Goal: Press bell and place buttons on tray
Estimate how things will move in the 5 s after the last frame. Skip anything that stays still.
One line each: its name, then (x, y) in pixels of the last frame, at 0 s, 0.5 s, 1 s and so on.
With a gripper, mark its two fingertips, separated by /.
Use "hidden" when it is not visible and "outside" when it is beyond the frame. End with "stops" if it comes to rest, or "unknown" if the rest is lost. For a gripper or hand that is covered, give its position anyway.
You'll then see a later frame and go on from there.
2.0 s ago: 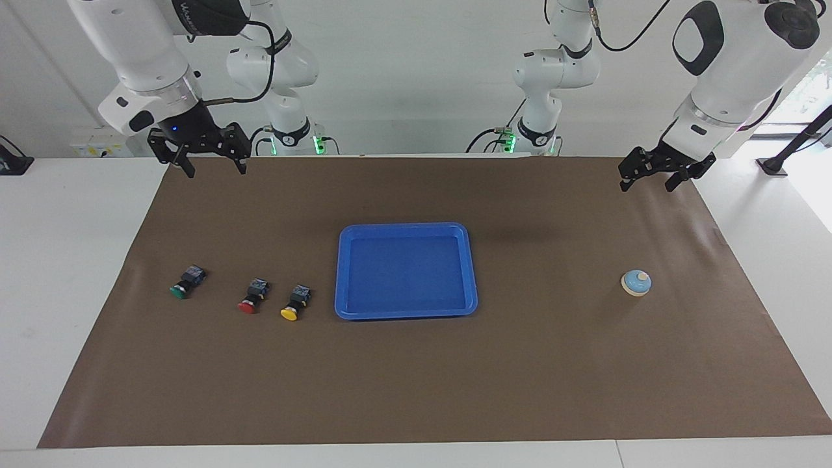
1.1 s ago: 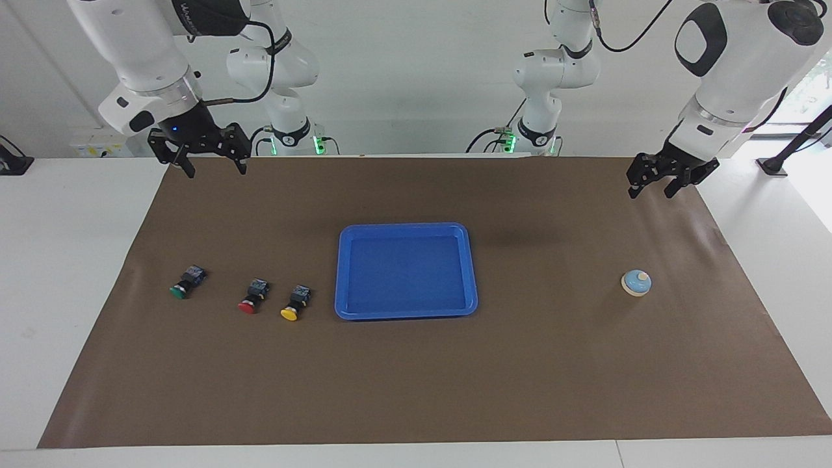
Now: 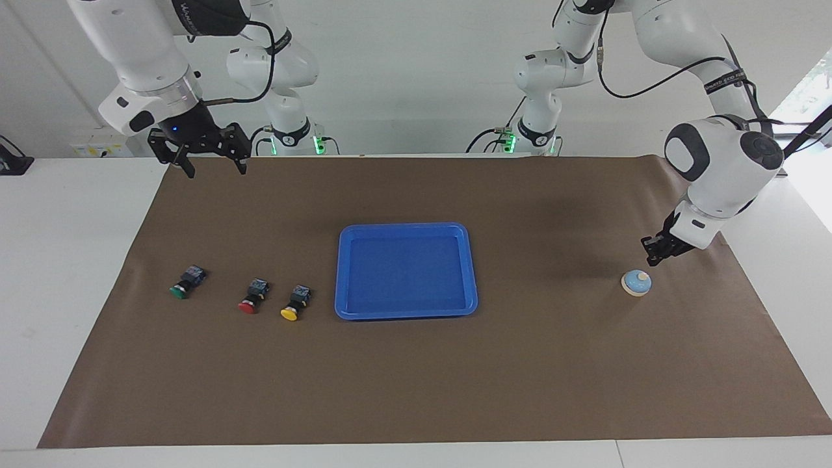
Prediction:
yellow push button: (295, 303) (295, 303) (295, 303) (295, 303) (295, 303) (295, 303) (295, 303) (295, 303) (295, 303) (295, 303) (311, 298)
robot's left gripper: (658, 259)/(658, 259) (651, 276)/(651, 275) (650, 276)/(651, 276) (647, 230)/(662, 230) (637, 192)/(677, 191) (634, 192)/(673, 191) stops
robot's right gripper: (193, 173)/(241, 170) (193, 173)/(241, 170) (193, 173)/(241, 170) (193, 173)/(241, 170) (193, 173)/(241, 170) (194, 173)/(242, 170) (234, 204)/(278, 204) (255, 267)/(294, 267) (275, 295)/(311, 296) (292, 301)/(309, 301) (303, 290)/(320, 290)

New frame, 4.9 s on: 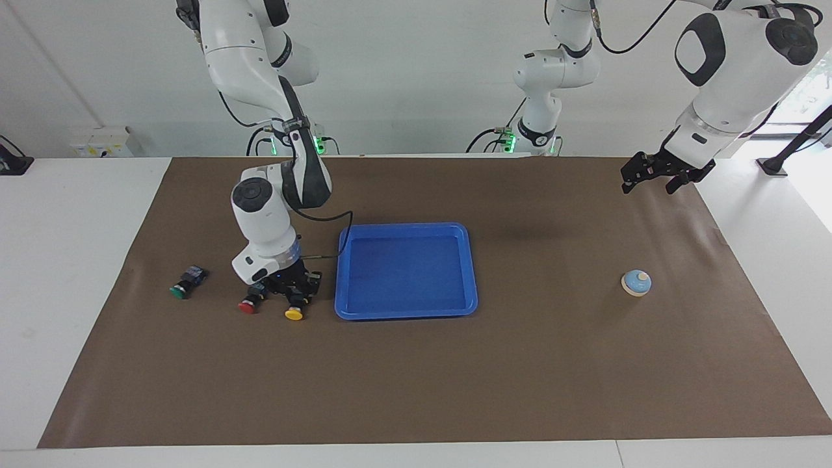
yellow push button: (296, 303) (351, 284) (373, 286) stops
red push button: (254, 296) (254, 296) (254, 296) (254, 296) (254, 296) (254, 296) (254, 296) (254, 296) (295, 285) (363, 268) (406, 270)
robot's right gripper: (293, 296)/(309, 296) (350, 279)/(366, 278) (366, 285)/(382, 284) (359, 281)/(384, 282) (296, 270)/(334, 276) (227, 286)/(264, 290) (233, 292)/(268, 296) (249, 294)/(265, 296) (273, 285)/(290, 285) (371, 259)/(388, 259) (402, 274)/(418, 274)

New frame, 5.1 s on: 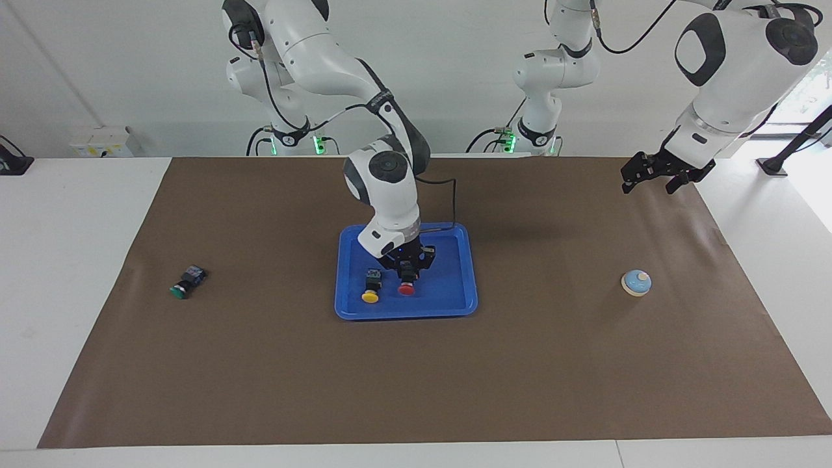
green push button: (187, 282) (187, 282) (187, 282) (187, 282) (187, 282) (187, 282) (187, 282) (194, 282) (212, 279) (292, 267) (390, 249)
robot's right gripper: (401, 278)/(416, 278) (392, 277)/(417, 278) (316, 268)/(354, 275) (239, 276)/(278, 282) (181, 273)/(213, 286) (179, 267)/(203, 283) (183, 270)/(205, 286) (193, 277)/(204, 284) (203, 272)/(217, 278) (288, 259)/(305, 263) (386, 244)/(403, 247)

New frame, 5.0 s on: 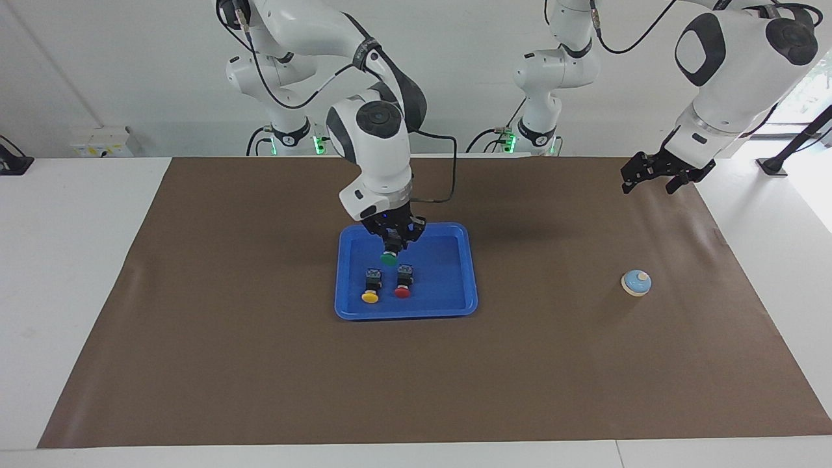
green push button: (391, 248) (422, 266) (431, 278) stops
robot's right gripper: (387, 244)/(403, 247) (417, 264)/(433, 265) (426, 275)/(441, 276) (422, 271)/(450, 273) (391, 253)/(428, 261) (308, 246)/(349, 254) (235, 234)/(280, 234) (201, 190)/(247, 188) (198, 172)/(245, 170) (192, 165)/(241, 163) (198, 164)/(245, 160)

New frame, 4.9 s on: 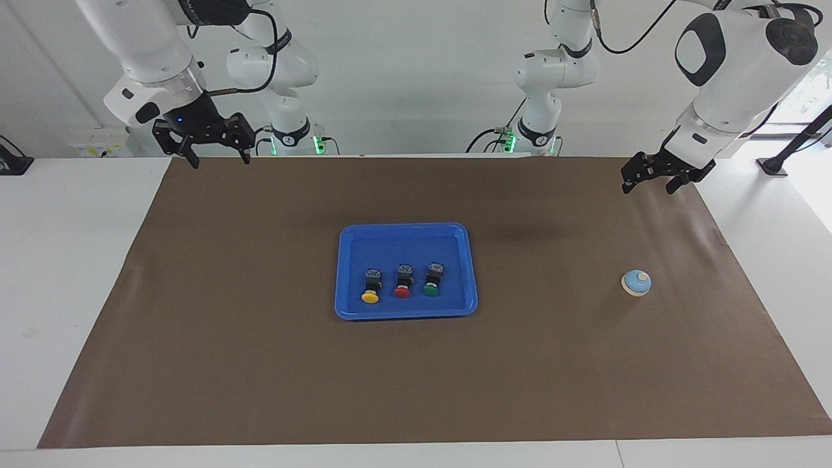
robot's left gripper: (631, 187)/(672, 186) (631, 187)/(672, 186) (632, 187)/(672, 186) (657, 216)/(676, 214) (657, 263)/(657, 263) (648, 273)/(649, 273) (652, 259)/(655, 258) (642, 196)/(676, 193) (640, 185)/(679, 182) (638, 184)/(678, 182) (623, 184)/(663, 183)

